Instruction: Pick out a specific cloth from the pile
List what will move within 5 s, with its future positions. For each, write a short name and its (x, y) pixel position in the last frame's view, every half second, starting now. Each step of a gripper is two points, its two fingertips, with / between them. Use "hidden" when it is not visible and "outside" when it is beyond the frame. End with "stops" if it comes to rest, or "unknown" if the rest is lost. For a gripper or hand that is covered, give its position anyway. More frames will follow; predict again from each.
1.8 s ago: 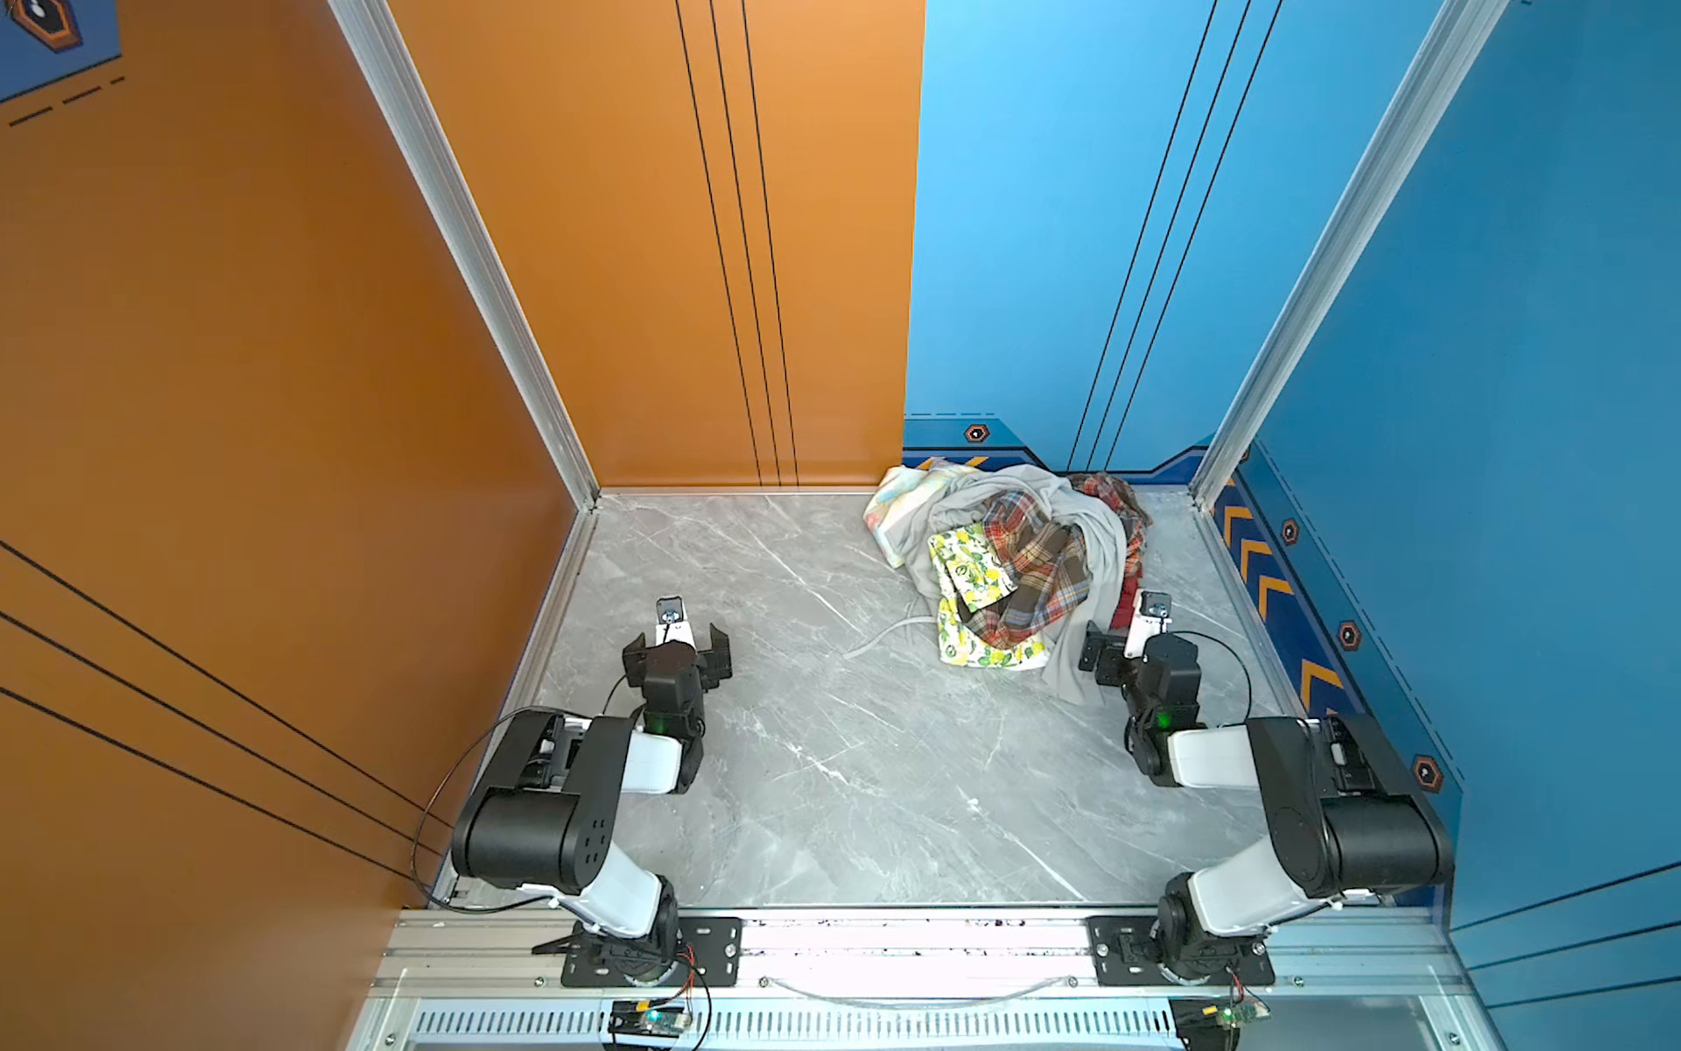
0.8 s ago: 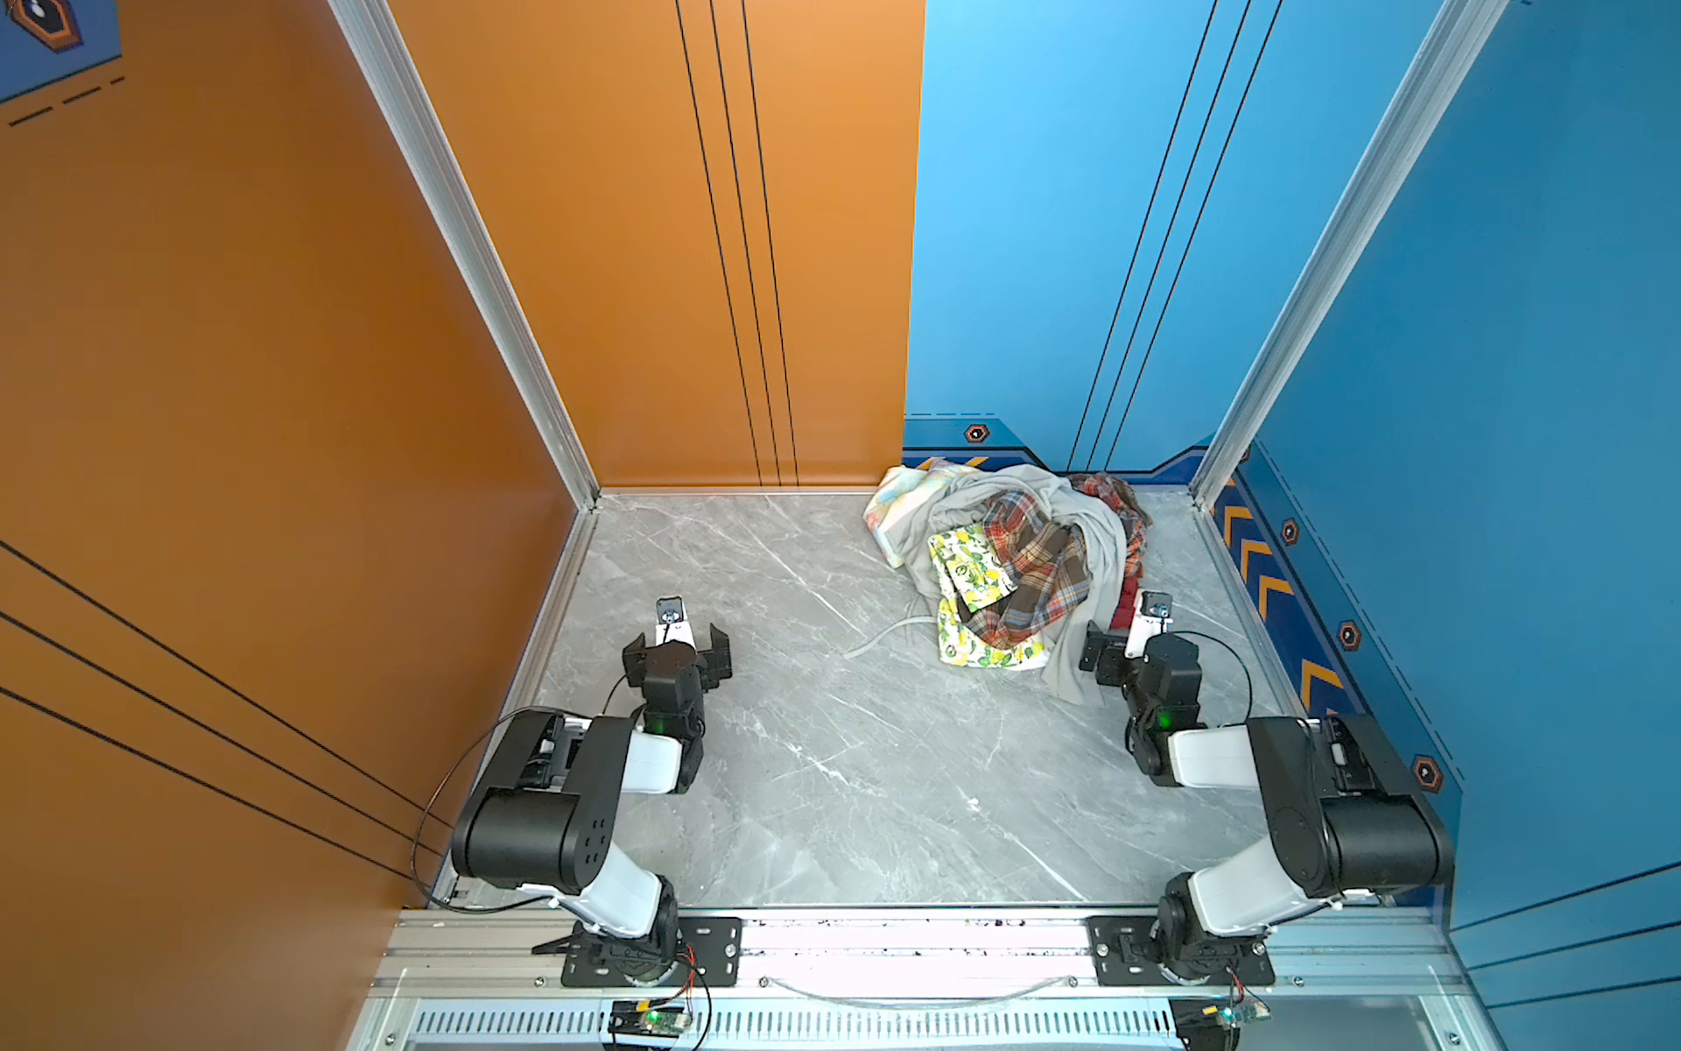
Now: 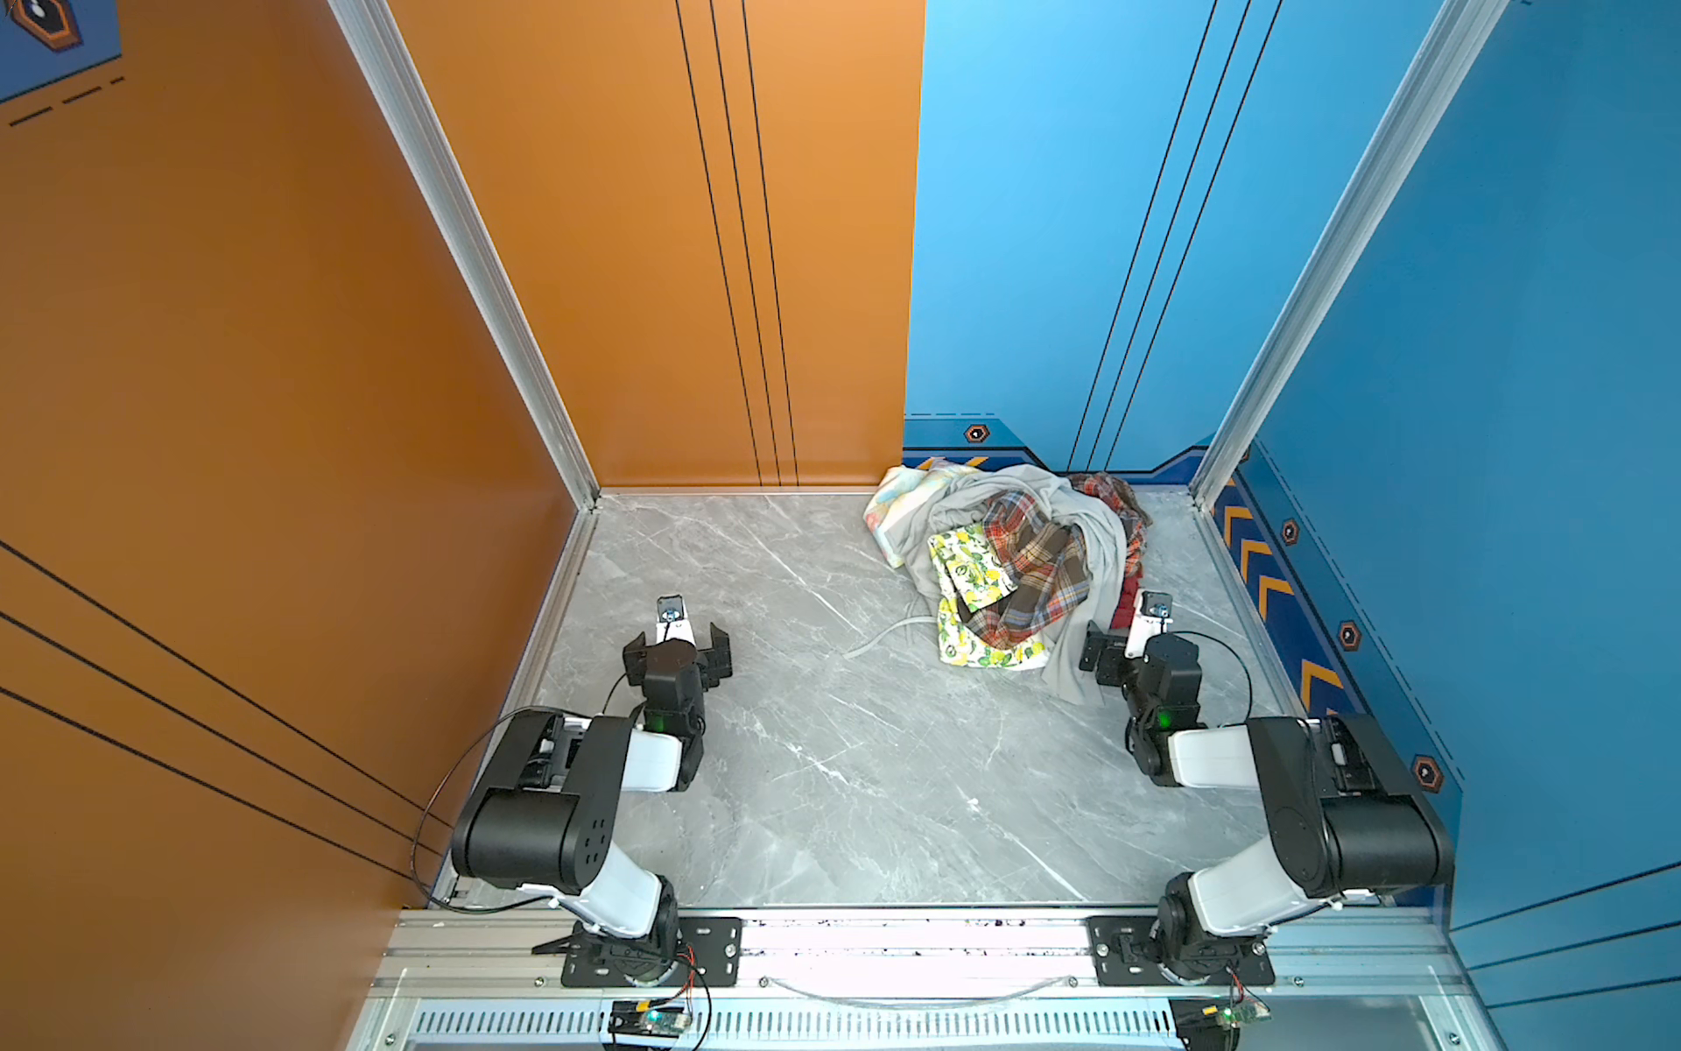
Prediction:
robot's left gripper: (646, 636)/(710, 628) (656, 633)/(721, 628) (656, 635)/(720, 630) (668, 617)/(734, 619) (692, 583)/(761, 584) (744, 584)/(809, 587) (783, 594)/(843, 600) (861, 626)/(914, 653) (918, 661)/(957, 720) stops
robot's right gripper: (1091, 625)/(1156, 632) (1088, 628)/(1153, 635) (1093, 633)/(1161, 641) (1135, 611)/(1207, 637) (1167, 598)/(1241, 634) (1170, 549)/(1246, 584) (1139, 549)/(1199, 581) (1159, 586)/(1191, 626) (1147, 604)/(1166, 645) (1135, 606)/(1146, 640) (1133, 606)/(1138, 622)

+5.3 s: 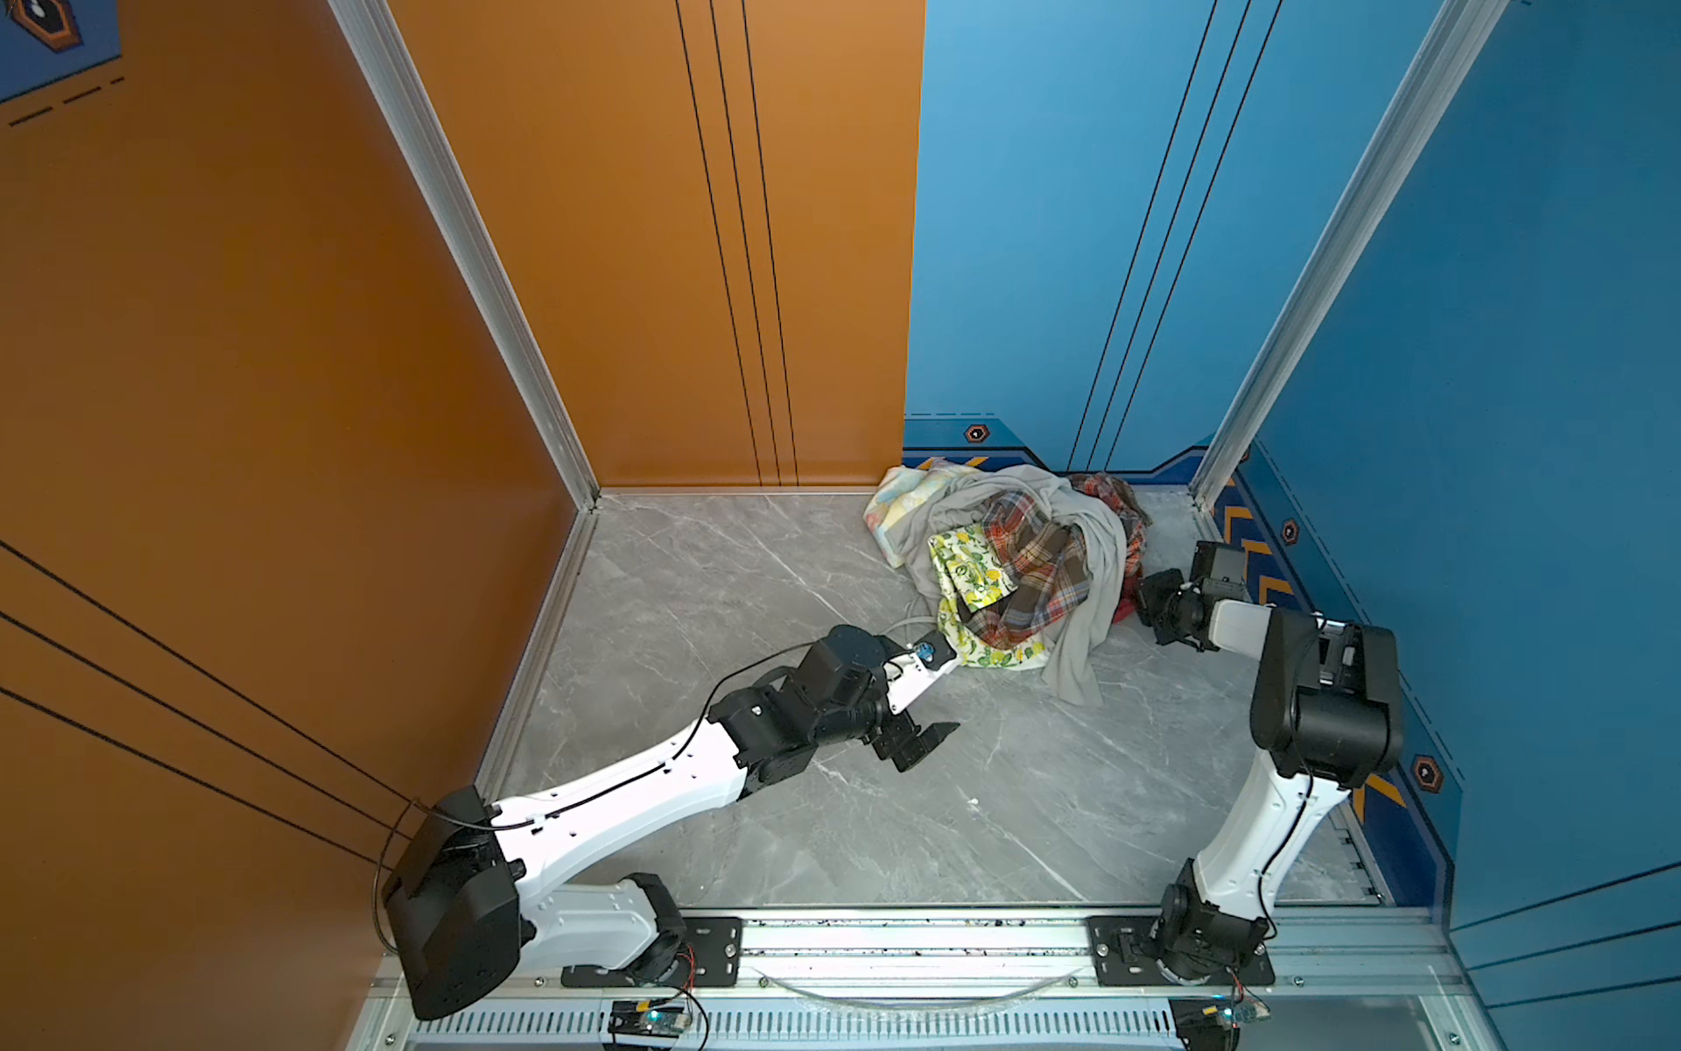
red cloth: (1127, 575) (1135, 542) (1147, 505) (1141, 469) (1139, 430) (1119, 440) (1094, 491) (1105, 499) (1120, 511) (1122, 522) (1116, 532)
yellow-green printed cloth: (982, 602) (993, 610) (1020, 626) stops
robot's left gripper: (917, 662)/(955, 727) (911, 656)/(952, 720) (896, 646)/(941, 703) (884, 634)/(933, 687) (876, 626)/(927, 675) (872, 612)/(927, 652) (926, 566)/(986, 601) (1039, 513)/(1099, 543) (1123, 514)/(1125, 515) (1121, 509)/(1123, 510) (1120, 471)/(1122, 472)
robot's right gripper: (1134, 597)/(1134, 599) (1150, 531)/(1150, 532) (1179, 445)/(1179, 447) (1171, 348)/(1172, 350) (1206, 243)/(1207, 244) (1145, 259)/(1147, 261) (1089, 317)/(1091, 318) (1093, 334)/(1095, 335) (1135, 369)/(1137, 370) (1175, 426)/(1177, 428) (1151, 490)/(1174, 505)

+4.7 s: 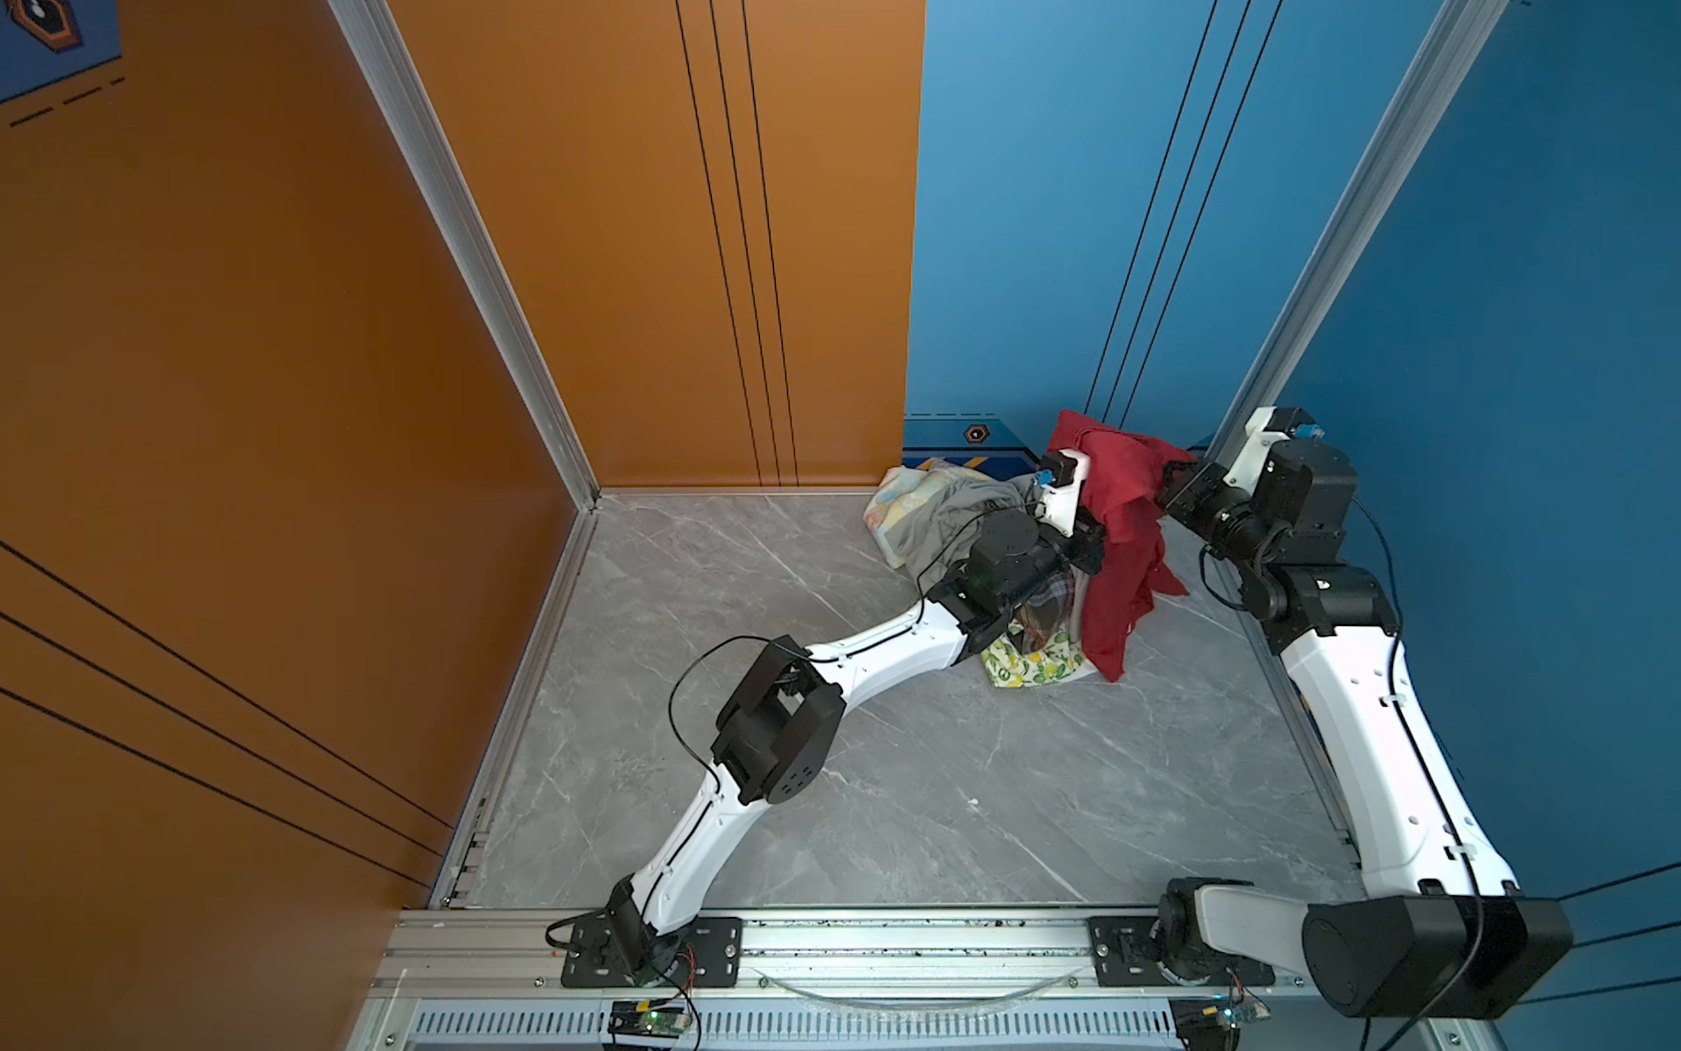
red cloth: (1122, 528) (1111, 536) (1042, 502) (927, 479) (762, 483) (651, 510) (649, 547) (646, 583) (658, 599) (667, 611) (672, 611)
robot's left gripper: (1118, 490)/(1120, 491) (1113, 460)/(1116, 461) (1072, 408)/(1074, 409) (933, 377)/(935, 377) (729, 391)/(731, 391) (622, 432)/(624, 431) (600, 453)/(603, 452) (617, 544)/(619, 543) (636, 594)/(638, 593) (648, 617)/(650, 615) (653, 621)/(654, 619)
robot's right gripper: (1168, 466)/(1170, 468) (1142, 501)/(1182, 524) (1120, 520)/(1176, 545) (1083, 532)/(1147, 549) (1027, 545)/(1091, 550) (894, 624)/(949, 591) (877, 632)/(930, 597) (884, 646)/(937, 611) (893, 659)/(946, 624) stops

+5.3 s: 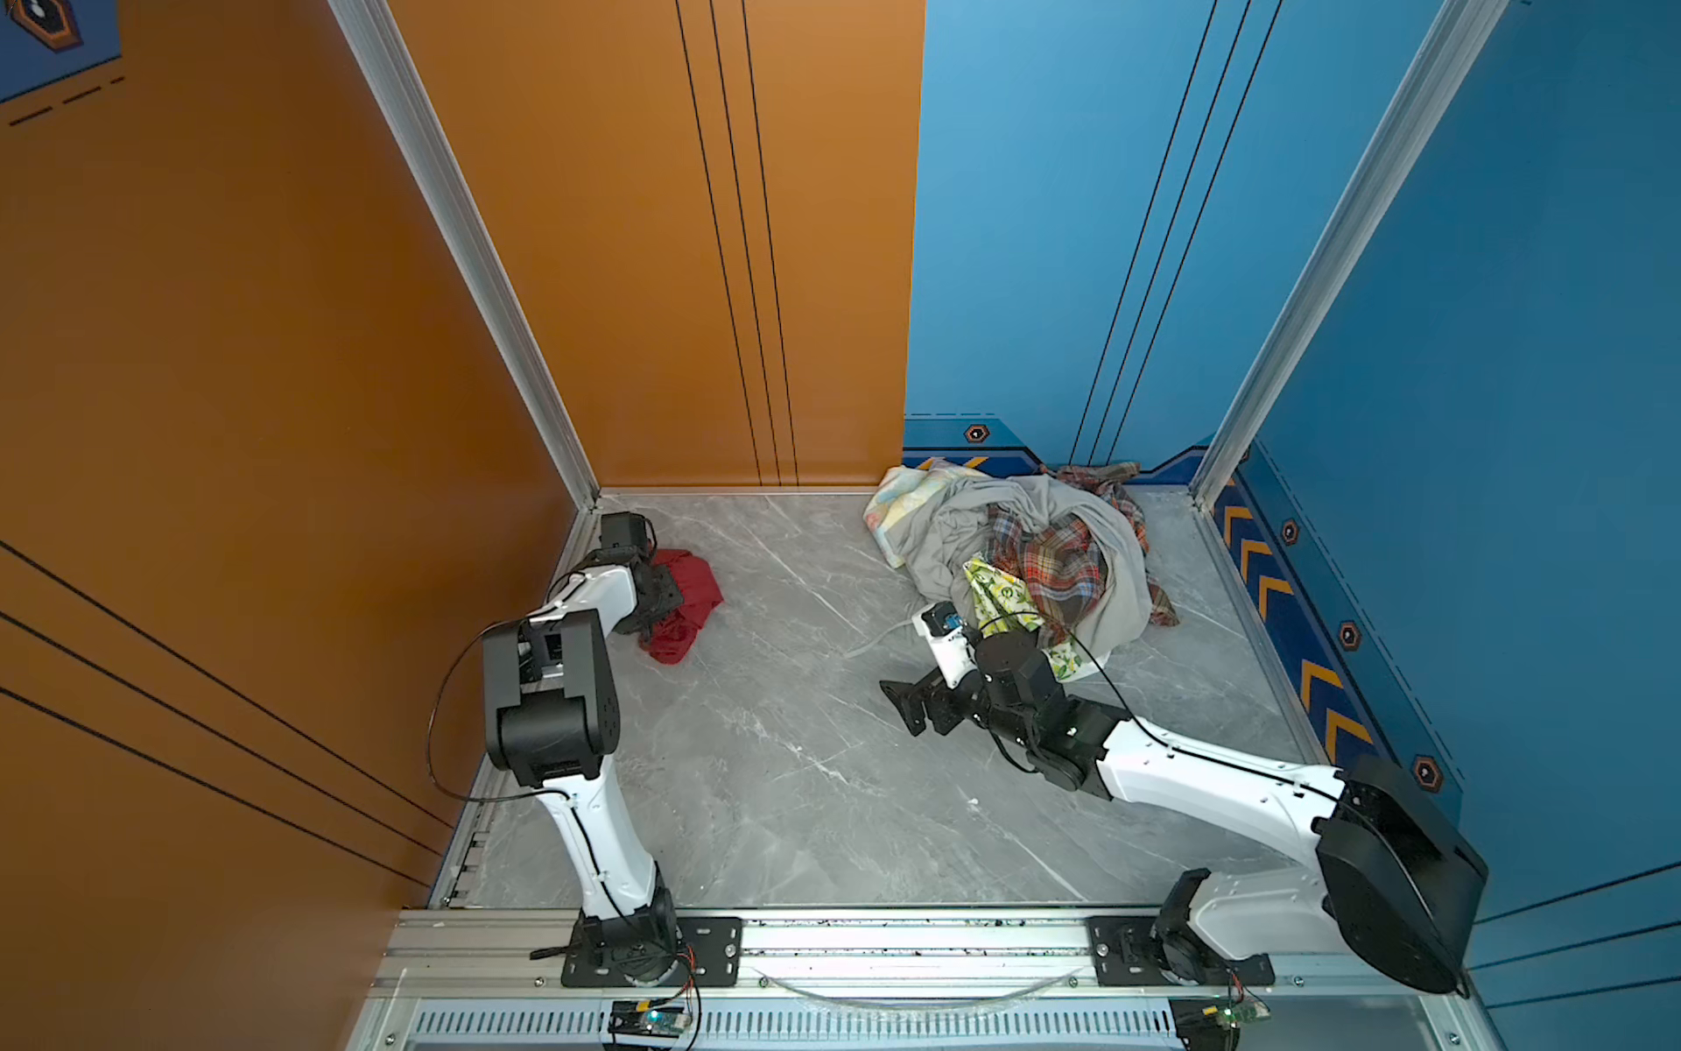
red cloth: (672, 602) (672, 578) (672, 577) (672, 575) stops
robot's left gripper: (654, 609)/(656, 608) (656, 584)/(658, 583) (643, 590)/(667, 579) (617, 589)/(670, 565) (631, 588)/(695, 567) (650, 586)/(717, 575) (638, 620)/(706, 611) (641, 636)/(706, 628) (637, 636)/(700, 626) (654, 636)/(716, 631) (656, 636)/(719, 632)
robot's right gripper: (883, 685)/(933, 645) (858, 680)/(907, 638) (850, 674)/(897, 630) (855, 669)/(904, 623) (877, 656)/(928, 613) (968, 612)/(1031, 588) (1081, 630)/(1153, 631) (1093, 645)/(1163, 651) (1113, 632)/(1182, 644) (1097, 637)/(1163, 646) (1094, 618)/(1159, 626)

